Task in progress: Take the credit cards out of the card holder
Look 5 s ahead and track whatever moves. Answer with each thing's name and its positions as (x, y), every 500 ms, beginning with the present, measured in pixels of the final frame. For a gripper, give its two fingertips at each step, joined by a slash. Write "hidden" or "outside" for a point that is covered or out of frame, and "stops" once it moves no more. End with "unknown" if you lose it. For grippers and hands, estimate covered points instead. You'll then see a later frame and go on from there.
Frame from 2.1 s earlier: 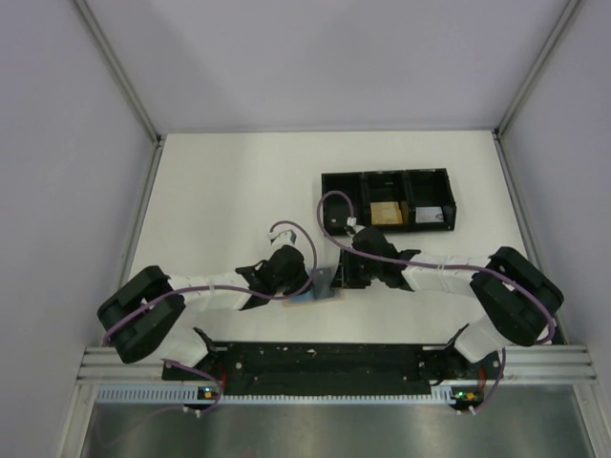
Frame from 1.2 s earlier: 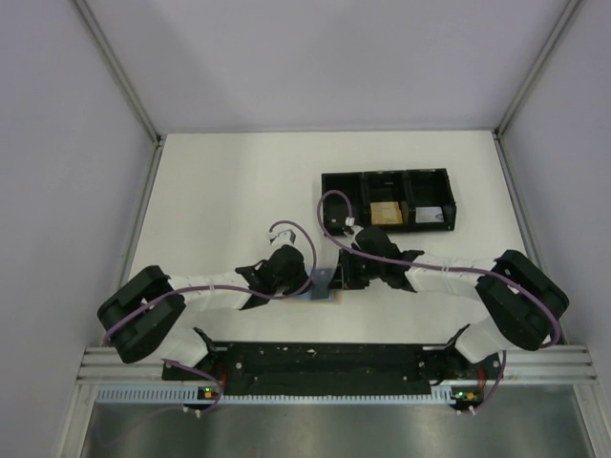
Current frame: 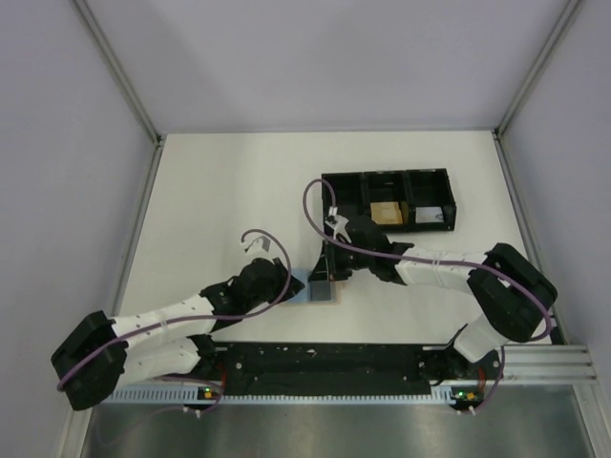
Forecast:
first black credit card: (311, 282) (319, 285) (323, 285) (324, 284) (325, 284) (321, 282) (314, 282) (306, 284) stops
robot's left gripper: (298, 286)/(302, 284) (303, 288)/(308, 287) (309, 290)/(312, 289) (313, 289)/(313, 289) (313, 289)/(313, 289) (313, 289)/(313, 289) (300, 286)/(305, 284) (281, 285)/(287, 283) (285, 288)/(289, 286) (289, 283)/(291, 282) (292, 282)/(293, 282)
robot's right gripper: (308, 279)/(310, 279) (326, 285)/(334, 284) (327, 284)/(333, 284) (329, 283)/(334, 283) (330, 283)/(335, 283) (324, 282)/(326, 282) (309, 280)/(317, 279) (290, 284)/(304, 283) (299, 277)/(309, 277) (306, 280)/(314, 280) (307, 280)/(312, 280)

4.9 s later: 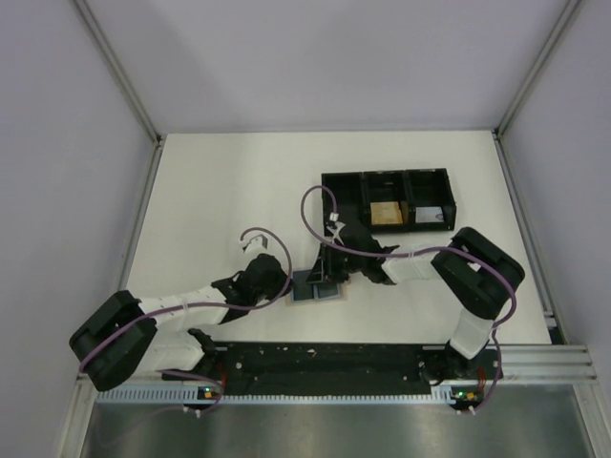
first black credit card: (303, 285) (304, 284) (310, 284) (311, 284) (312, 284) (323, 279) (332, 273) (329, 266) (325, 264) (310, 261) (294, 259)
robot's left gripper: (292, 282)/(293, 282) (293, 282)/(293, 282) (293, 283)/(294, 283) (295, 284)/(295, 284) (295, 283)/(296, 283) (293, 285)/(293, 285) (281, 269)/(305, 268) (303, 263)/(322, 264) (322, 254)/(325, 254) (299, 250)/(299, 250) (285, 254)/(285, 254)
robot's right gripper: (307, 280)/(313, 280) (311, 281)/(311, 281) (317, 280)/(317, 280) (315, 281)/(317, 281) (317, 281)/(317, 281) (337, 275)/(337, 275) (338, 270)/(338, 270) (336, 262)/(336, 262) (335, 261)/(335, 261) (328, 264)/(337, 257) (298, 285)/(311, 258)

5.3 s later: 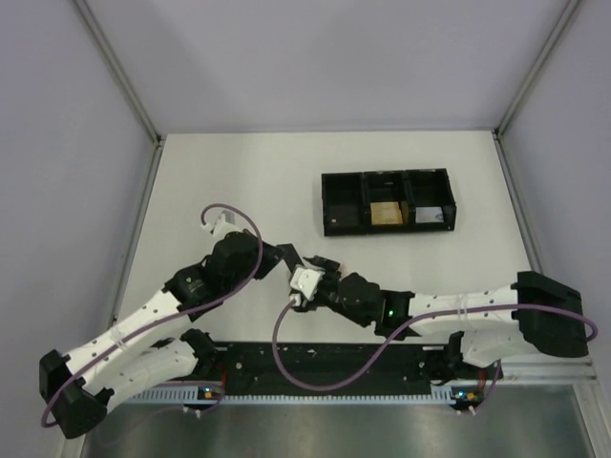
first black credit card: (291, 258) (296, 260) hidden (355, 211) (350, 211) hidden hidden hidden hidden hidden hidden
robot's left gripper: (284, 251)/(284, 251) (281, 251)/(285, 246) (240, 230)/(268, 221) (235, 225)/(268, 229) (220, 224)/(255, 228) (220, 225)/(254, 228) (253, 239)/(281, 243) (292, 268)/(312, 269) (301, 280)/(312, 280) (299, 287)/(304, 287) (300, 288)/(304, 287)
robot's right gripper: (292, 283)/(303, 258) (292, 258)/(292, 258) (319, 239)/(319, 239) (355, 209)/(355, 209) (343, 210)/(343, 210) (339, 213)/(344, 212) (345, 203)/(362, 197) (339, 263)/(349, 262) (332, 267)/(340, 266) (333, 275)/(341, 275) (333, 278)/(338, 278)

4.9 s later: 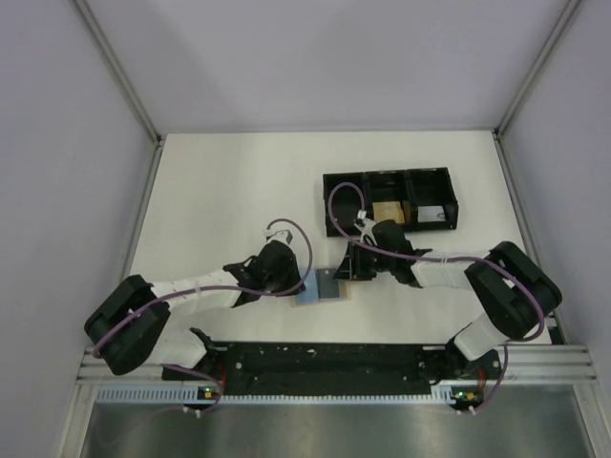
second black credit card: (330, 282) (330, 282) (330, 282) (330, 282) (329, 281) (325, 280) (321, 280) (318, 281) (316, 281) (312, 283) (309, 284)
robot's left gripper: (300, 288)/(304, 287) (301, 289)/(305, 289) (301, 289)/(305, 289) (301, 290)/(305, 289) (302, 290)/(306, 289) (304, 290)/(308, 290) (303, 291)/(307, 290) (298, 286)/(304, 285) (298, 287)/(315, 282) stops
robot's right gripper: (333, 277)/(339, 277) (329, 276)/(334, 276) (337, 280)/(344, 280) (334, 274)/(341, 274) (331, 276)/(338, 276) (328, 276)/(332, 276) (318, 276)/(323, 275) (315, 274)/(319, 274) (310, 274)/(315, 274) stops

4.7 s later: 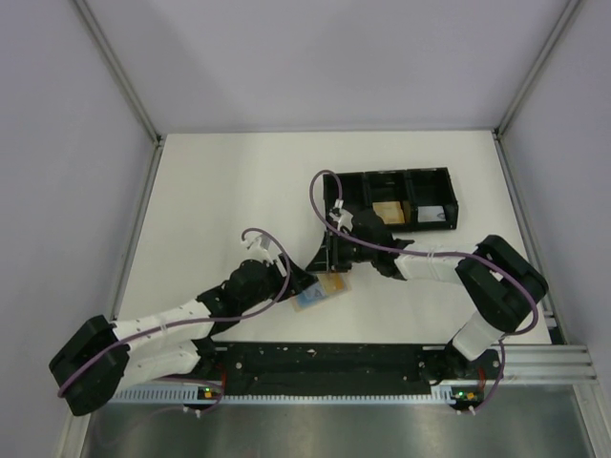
tan card holder with blue sleeves: (318, 285) (318, 285) (319, 283) (328, 281) (331, 281) stops
second black credit card: (309, 284) (309, 284) (316, 279) (327, 277) (333, 277) (337, 278) (341, 278) (341, 278) (340, 277) (338, 277) (332, 278)
robot's left gripper: (301, 285)/(316, 278) (303, 283)/(312, 280) (315, 276)/(315, 276) (326, 276)/(326, 276) (324, 277)/(329, 275) (331, 271)/(334, 270) (333, 273)/(334, 273) (327, 280)/(329, 280) stops
robot's right gripper: (306, 270)/(311, 270) (318, 272)/(324, 272) (331, 264)/(338, 264) (335, 262)/(342, 262) (338, 263)/(345, 263) (344, 259)/(350, 259) (342, 262)/(349, 261) (343, 274)/(352, 273) (344, 274)/(353, 274) (340, 275)/(348, 275) (332, 276)/(337, 276)

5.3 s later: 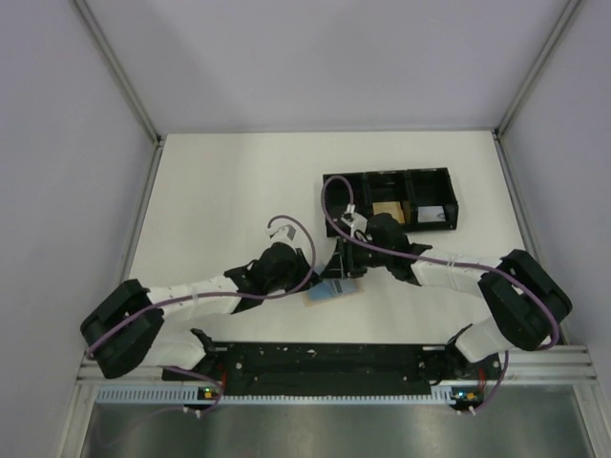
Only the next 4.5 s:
second black credit card: (326, 280) (320, 284) (321, 283) (321, 283) (319, 285) (323, 285) (322, 285) (327, 282) (338, 277) (347, 270)
robot's left gripper: (317, 279)/(320, 279) (301, 281)/(305, 280) (312, 283)/(312, 282) (313, 285)/(313, 285) (310, 286)/(310, 286) (305, 289)/(305, 289) (306, 290)/(306, 290) (306, 289)/(306, 289) (303, 290)/(303, 290) (294, 278)/(317, 270)
robot's right gripper: (320, 276)/(327, 275) (314, 275)/(323, 274) (321, 274)/(330, 274) (323, 277)/(326, 277) (326, 279)/(326, 279) (329, 279)/(331, 280) (325, 278)/(327, 279) (331, 277)/(331, 277) (345, 271)/(345, 271) (352, 264)/(352, 264)

